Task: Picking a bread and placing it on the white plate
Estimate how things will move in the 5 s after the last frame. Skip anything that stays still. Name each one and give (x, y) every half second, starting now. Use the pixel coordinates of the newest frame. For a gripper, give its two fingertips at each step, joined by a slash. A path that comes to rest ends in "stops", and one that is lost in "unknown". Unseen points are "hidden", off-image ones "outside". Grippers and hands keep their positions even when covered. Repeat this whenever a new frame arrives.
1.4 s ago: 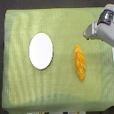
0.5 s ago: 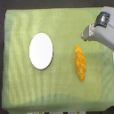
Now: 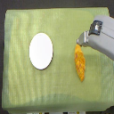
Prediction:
golden bread loaf: (80, 63) (80, 63) (80, 63) (80, 63) (80, 63) (80, 63) (81, 62) (81, 60) (81, 58) (82, 50) (75, 36)
robot gripper: (81, 46)/(94, 47) (79, 50)/(92, 51) (77, 54)/(90, 55) (75, 58)/(88, 59) (75, 58)/(88, 59) (76, 58)/(87, 59) (77, 57)/(86, 58) (78, 56)/(84, 56) (78, 53)/(83, 53) (79, 45)/(85, 45) (73, 29)/(78, 30)

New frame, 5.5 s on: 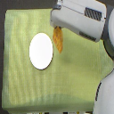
golden bread loaf: (58, 33) (50, 40) (45, 44) (43, 47) (42, 49) (42, 48) (43, 46) stops
robot gripper: (55, 28)/(61, 28) (47, 34)/(53, 34) (42, 39)/(47, 39) (40, 42)/(45, 42) (39, 44)/(45, 44) (37, 43)/(46, 43) (36, 41)/(48, 42) (36, 36)/(50, 37) (40, 24)/(55, 25) (50, 19)/(66, 20) (65, 24)/(80, 26)

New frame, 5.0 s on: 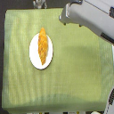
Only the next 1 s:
robot gripper: (65, 24)/(80, 26) (79, 29)/(94, 31) (89, 33)/(105, 34)

